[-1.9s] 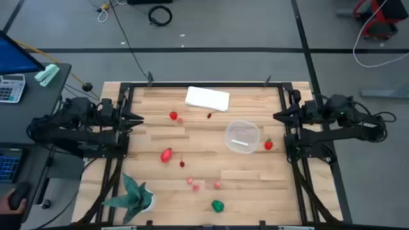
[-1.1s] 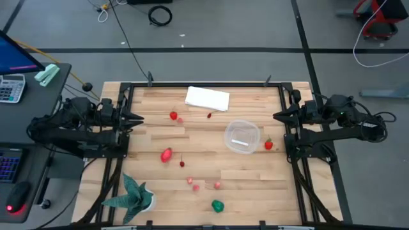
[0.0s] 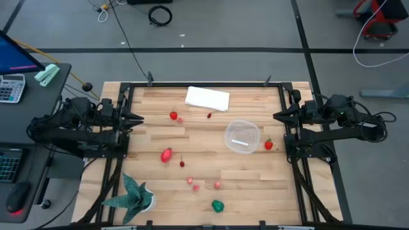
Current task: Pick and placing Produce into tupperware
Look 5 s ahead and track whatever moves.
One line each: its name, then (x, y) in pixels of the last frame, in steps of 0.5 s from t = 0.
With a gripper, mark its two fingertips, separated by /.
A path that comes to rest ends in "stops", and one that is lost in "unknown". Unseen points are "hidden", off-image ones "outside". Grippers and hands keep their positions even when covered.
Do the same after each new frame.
robot's left gripper: (145, 119)/(145, 122) (145, 119)/(144, 121) (147, 119)/(147, 121) (165, 131)/(165, 133) (173, 131)/(172, 135) (173, 123)/(173, 131) stops
robot's right gripper: (271, 118)/(271, 116) (271, 117)/(271, 115) (260, 120)/(259, 118) (233, 139)/(233, 137) (233, 141)/(233, 137) (255, 142)/(258, 136) (268, 140)/(273, 137) (259, 140)/(265, 138) (252, 144)/(257, 140) (249, 144)/(253, 140) (257, 162)/(260, 160)

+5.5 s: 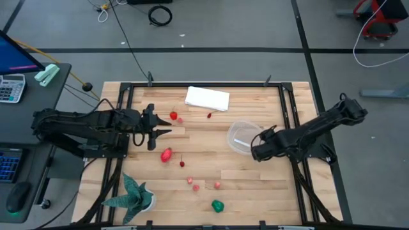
clear plastic container: (245, 137) (245, 137) (245, 137) (244, 137) (240, 135) stops
robot's right gripper: (265, 150)/(270, 149) (267, 148)/(272, 147) (263, 146)/(268, 144) (263, 149)/(269, 146) (250, 149)/(257, 144) (252, 153)/(261, 151) (256, 158)/(265, 158) (265, 150)/(273, 150) (265, 150)/(274, 150) (263, 146)/(275, 145) (265, 144)/(277, 143)

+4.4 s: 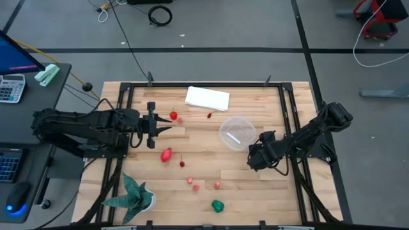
red strawberry: hidden hidden hidden hidden hidden (240, 131) hidden hidden hidden (222, 131) (222, 131)
robot's left gripper: (172, 122)/(172, 127) (172, 122)/(172, 127) (173, 122)/(172, 127) (173, 122)/(172, 127) (174, 120)/(174, 125) (174, 120)/(174, 125) (174, 120)/(174, 125) (174, 112)/(174, 117) (178, 105)/(182, 112) (177, 101)/(183, 106) (174, 104)/(179, 107)
robot's right gripper: (263, 146)/(274, 144) (264, 145)/(276, 144) (265, 144)/(276, 143) (263, 143)/(274, 142) (256, 144)/(264, 144) (243, 137)/(250, 136) (229, 125)/(236, 122) (229, 123)/(236, 119) (226, 112)/(233, 108) (219, 104)/(226, 98) (220, 101)/(226, 95)

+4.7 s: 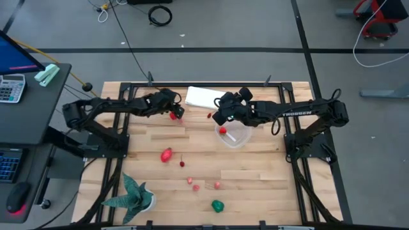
red strawberry: (173, 116) (173, 116) (173, 116) (188, 119) (214, 123) (227, 130) stops
robot's left gripper: (175, 101)/(181, 105) (173, 104)/(179, 108) (174, 107)/(176, 109) (192, 109)/(192, 109) (219, 117)/(219, 117) (235, 124)/(235, 126) (217, 108)/(220, 114) (207, 109)/(211, 114) stops
robot's right gripper: (219, 102)/(226, 96) (221, 100)/(227, 94) (222, 97)/(228, 91) (225, 94)/(231, 88) (249, 84)/(257, 80) stops

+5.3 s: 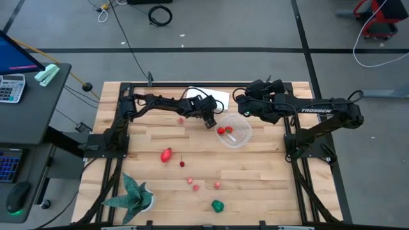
robot's left gripper: (210, 111)/(211, 114) (212, 114)/(213, 115) (225, 121)/(225, 121) (229, 129)/(230, 132) (220, 124)/(222, 130) (191, 118)/(194, 123) (180, 124)/(183, 129) (175, 116)/(177, 120) (178, 118)/(180, 121) stops

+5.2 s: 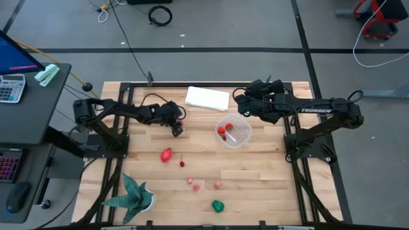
pink raspberry: (181, 121) hidden (205, 116) (222, 124) hidden hidden (227, 134) stops
robot's left gripper: (179, 118)/(182, 125) (181, 120)/(184, 123) (205, 116)/(206, 117) (227, 126)/(228, 128) (231, 128)/(233, 133) (223, 130)/(224, 137) (192, 108)/(194, 116) (154, 114)/(156, 123) (165, 122)/(167, 131) (185, 139)/(187, 146) (183, 146)/(185, 151)
robot's right gripper: (251, 84)/(259, 80) (251, 84)/(259, 80) (251, 84)/(259, 80) (250, 83)/(259, 80) (250, 83)/(259, 80) (246, 90)/(254, 86) (255, 115)/(263, 111) (237, 154)/(243, 148) (229, 193)/(232, 185) (227, 189)/(230, 181) (235, 200)/(238, 193)

